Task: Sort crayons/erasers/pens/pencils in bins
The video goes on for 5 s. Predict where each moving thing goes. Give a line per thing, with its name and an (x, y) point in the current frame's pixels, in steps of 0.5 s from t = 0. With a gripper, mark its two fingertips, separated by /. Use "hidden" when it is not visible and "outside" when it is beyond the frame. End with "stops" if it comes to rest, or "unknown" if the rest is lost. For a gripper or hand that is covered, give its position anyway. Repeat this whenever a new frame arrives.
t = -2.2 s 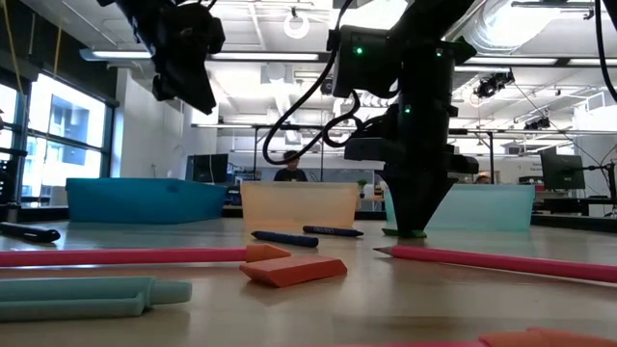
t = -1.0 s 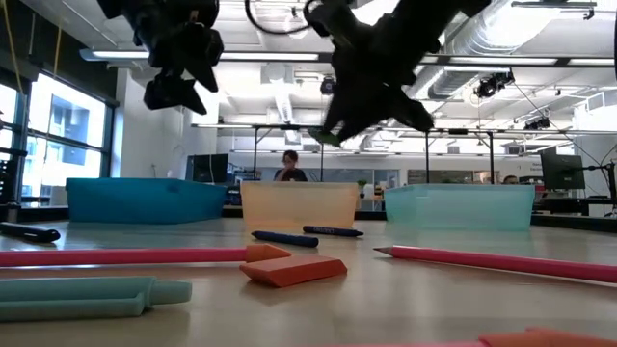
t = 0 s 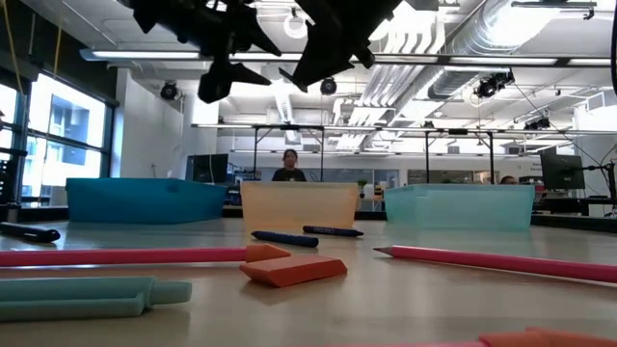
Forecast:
green eraser: (293, 79) (296, 83) (296, 83) (297, 83) (297, 83) (295, 91) (266, 112) (203, 120) (155, 133) (148, 163) (134, 199)
robot's left gripper: (271, 83)/(280, 58) (290, 98)/(299, 74) (298, 88)/(302, 79) (299, 85)/(301, 81) (300, 83)/(300, 82) (299, 87)/(299, 86) (272, 110)/(272, 109) (208, 116)/(209, 115) (158, 129)/(158, 129) (152, 159)/(154, 159) (152, 167)/(158, 168)
robot's right gripper: (296, 82)/(299, 84) (300, 86)/(303, 86) (300, 86)/(302, 86) (301, 86)/(303, 86) (301, 87)/(304, 87) (299, 88)/(306, 87) (305, 83)/(314, 83) (306, 84)/(314, 85) (303, 82)/(313, 86) (300, 78)/(314, 88) (307, 79)/(321, 90)

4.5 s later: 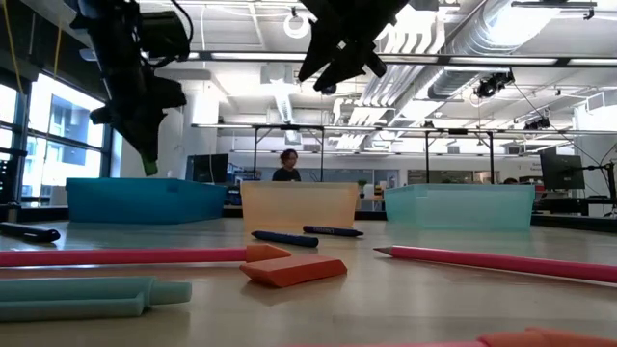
green eraser: (148, 163) (134, 199) (131, 206) stops
dark blue crayon: (333, 230) (333, 230) (333, 230) (333, 230) (333, 230) (333, 230) (333, 230) (333, 230) (336, 230) (336, 230) (300, 199)
robot's left gripper: (152, 159)/(154, 159) (152, 167)/(158, 168) (173, 122)/(179, 121) (173, 96)/(178, 92) (166, 110)/(171, 105) (167, 110)/(171, 105) (167, 110)/(171, 105) (167, 110)/(172, 105) (167, 110)/(172, 105) (166, 110)/(170, 105) (174, 96)/(177, 92)
robot's right gripper: (300, 78)/(314, 88) (307, 79)/(321, 90) (305, 61)/(318, 72) (313, 72)/(327, 83) (328, 145)/(346, 153) (336, 204)/(357, 205) (335, 229)/(356, 228) (342, 236)/(355, 235) (349, 236)/(350, 235) (350, 236)/(351, 236) (309, 198)/(310, 198)

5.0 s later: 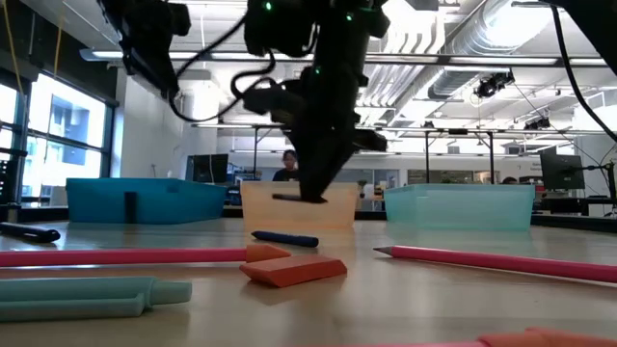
dark blue crayon: (300, 199) (291, 168) (281, 137) (303, 156) (310, 187) (314, 193) (318, 204) hidden hidden hidden hidden
robot's left gripper: (174, 96)/(177, 92) (179, 86)/(182, 83) (180, 87)/(183, 83) (210, 72)/(215, 67) (225, 99)/(232, 95) (216, 114)/(222, 110) (193, 118)/(196, 113) (146, 119)/(143, 115) (110, 127)/(98, 123) (73, 156)/(37, 149) (79, 148)/(30, 140)
robot's right gripper: (309, 198)/(310, 198) (269, 142)/(269, 143) (288, 138)/(288, 139) (308, 159)/(308, 159) (312, 191)/(312, 191) (311, 193)/(312, 194) (312, 205)/(313, 205) (307, 190)/(319, 194) (304, 147)/(315, 152) (311, 128)/(323, 133) (319, 93)/(331, 101)

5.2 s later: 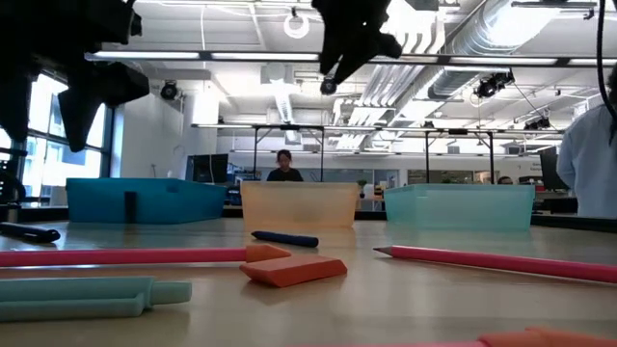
black pen: (25, 232) (25, 232) (25, 232) (25, 232) (33, 227) (129, 174) (250, 84) hidden hidden hidden hidden
robot's left gripper: (77, 153)/(24, 146) (70, 210)/(8, 211) (65, 249)/(4, 259) (51, 253)/(27, 257) (50, 248)/(43, 249) (181, 157)/(178, 157) (291, 38)/(290, 37) outside outside outside outside
robot's right gripper: (326, 73)/(337, 82) (349, 62)/(359, 70) (349, 62)/(359, 70) (361, 61)/(370, 69) (390, 11)/(396, 24) outside outside outside outside outside outside

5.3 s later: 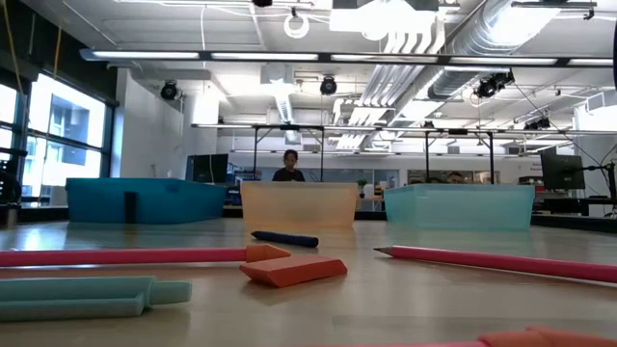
black pen: hidden (397, 3) (469, 2) hidden hidden hidden hidden hidden hidden hidden hidden
pink pencil with orange eraser cap: (357, 345) (357, 345) (357, 345) (357, 345) (357, 345) (357, 345) (357, 345) (357, 345) (333, 345) (314, 344) (315, 344)
robot's left gripper: outside outside outside outside outside (306, 13)/outside (278, 35)/(276, 13) (236, 76)/(227, 50) (178, 124)/(155, 93) (186, 187)/(160, 162) (268, 161)/(263, 135)
robot's right gripper: outside outside outside (552, 39)/(552, 40) outside outside outside outside outside outside outside

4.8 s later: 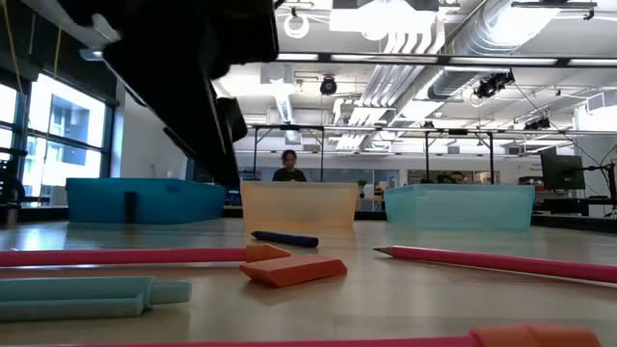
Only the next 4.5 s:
pink pencil with orange eraser cap: (130, 256) (130, 256) (130, 256) (130, 256) (130, 256) (130, 256) (132, 254) (142, 248) (188, 229) (311, 162)
robot's left gripper: (238, 189)/(224, 168) (302, 105)/(302, 81) (288, 169)/(290, 149) (273, 183)/(275, 163) (264, 251)/(265, 245) (257, 284)/(257, 292) (259, 282)/(257, 288) (260, 286)/(260, 287) (306, 235)/(306, 235) (408, 136)/(409, 135)
robot's right gripper: outside outside (603, 35)/(603, 42) (569, 50)/(570, 54) (562, 52)/(563, 56) (559, 52)/(560, 56) (552, 52)/(553, 55) (558, 50)/(559, 54) (586, 36)/(584, 42) outside

